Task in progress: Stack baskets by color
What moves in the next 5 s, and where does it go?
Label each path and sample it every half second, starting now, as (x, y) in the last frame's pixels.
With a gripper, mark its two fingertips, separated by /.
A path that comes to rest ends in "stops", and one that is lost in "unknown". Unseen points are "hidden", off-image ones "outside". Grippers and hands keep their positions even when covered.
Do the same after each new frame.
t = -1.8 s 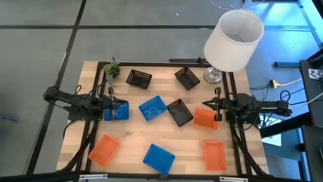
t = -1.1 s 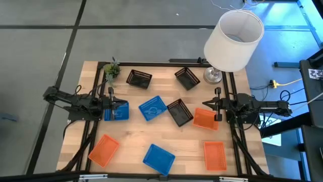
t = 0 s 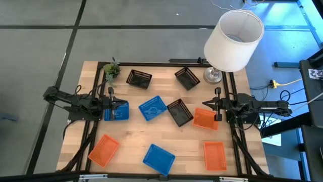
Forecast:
robot's left gripper: (128, 102)/(128, 102) (125, 99)/(125, 99) (123, 91)/(123, 91) (126, 91)/(126, 91) (127, 90)/(127, 90) (130, 92)/(132, 95) (156, 89)/(157, 93) (170, 99)/(171, 102) (170, 95)/(171, 98) (177, 83)/(178, 86) (175, 96)/(176, 99)

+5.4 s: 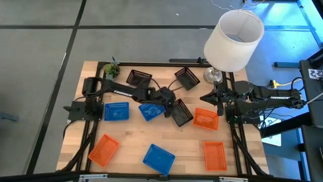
black plastic basket: (180, 112) (180, 112) (180, 112) (179, 112) (177, 109) (170, 98) (152, 79) (143, 77) (144, 78) (146, 79) (148, 79)
black plastic basket: (139, 79) (139, 79) (139, 79) (139, 79) (139, 79) (139, 79) (139, 79) (139, 79) (141, 79) (144, 80) (147, 80)
blue plastic basket: (152, 108) (152, 108) (152, 108) (149, 108) (144, 108) stops
robot's left gripper: (174, 102)/(175, 105) (173, 100)/(174, 103) (172, 101)/(173, 103) (171, 103)/(172, 106) (174, 104)/(174, 104) (167, 84)/(167, 84) (141, 65)/(141, 65) (135, 67)/(135, 67) (136, 68)/(136, 68) (140, 69)/(140, 69) (140, 70)/(140, 70)

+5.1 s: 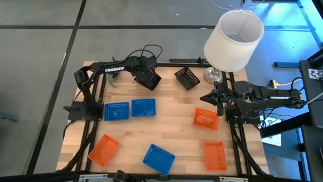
robot's left gripper: (139, 69)/(140, 70) (141, 67)/(143, 68) (137, 69)/(139, 70) (137, 72)/(139, 73) (139, 71)/(140, 73) (141, 69)/(143, 70) (142, 74)/(143, 76) (141, 69)/(141, 69) (141, 73)/(141, 73) (140, 69)/(140, 69) (139, 72)/(139, 72)

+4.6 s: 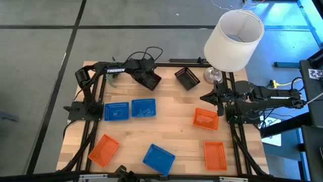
black plastic basket: (187, 78) (187, 78) (187, 78) (187, 78) (187, 78) (187, 78) (187, 78) (187, 79) (182, 75) (164, 68) (152, 71)
robot's left gripper: (139, 70)/(139, 70) (138, 71)/(138, 71) (140, 71)/(140, 71) (137, 76)/(137, 76) (135, 78)/(135, 78) (135, 79)/(135, 79) (135, 79)/(135, 79) (135, 80)/(135, 80) (134, 80)/(134, 80) (129, 81)/(129, 81) (129, 83)/(129, 83)
robot's right gripper: (200, 98)/(200, 98) (200, 98)/(200, 97) (199, 87)/(199, 87) (191, 89)/(193, 88) (185, 89)/(188, 87) (180, 88)/(183, 86) (181, 87)/(184, 85) (182, 89)/(184, 87) (183, 88)/(183, 88) (158, 77)/(158, 77) (150, 82)/(150, 82)

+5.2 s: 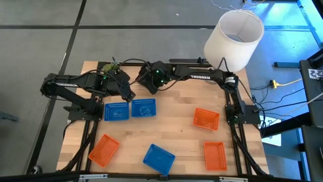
black plastic basket: (149, 80) (157, 82) (163, 84) stops
black plastic basket: (149, 80) (157, 82) (163, 84) stops
black plastic basket: (150, 75) (158, 81) (163, 84) stops
robot's left gripper: (129, 83)/(129, 83) (129, 83)/(129, 83) (129, 83)/(129, 83) (127, 83)/(127, 83) (120, 96)/(120, 96) (119, 104)/(120, 105) (124, 116)/(124, 119) (121, 120)/(122, 123) stops
robot's right gripper: (150, 85)/(150, 85) (159, 91)/(159, 91) (162, 92)/(163, 92) (163, 88)/(164, 87) (158, 92)/(159, 90) (162, 90)/(162, 88) (168, 86)/(168, 83) (170, 84)/(170, 81) stops

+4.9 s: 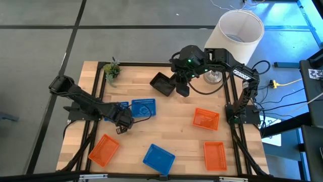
blue plastic basket: (117, 111) (117, 109) (135, 101) (138, 104) stops
robot's left gripper: (121, 118)/(122, 120) (124, 117)/(124, 117) (142, 108)/(142, 108) (144, 112)/(144, 112) (144, 111)/(144, 112) (142, 108)/(143, 111) (133, 102)/(134, 104) (120, 110)/(120, 113) (117, 114)/(117, 117) stops
robot's right gripper: (169, 83)/(169, 81) (171, 78)/(171, 76) (177, 78)/(178, 76) (183, 74)/(184, 72) (184, 74)/(184, 72) (185, 77)/(185, 75) (181, 102)/(181, 100) (176, 136)/(175, 134) (170, 145)/(170, 143) (169, 149)/(170, 148) (164, 150)/(165, 147)

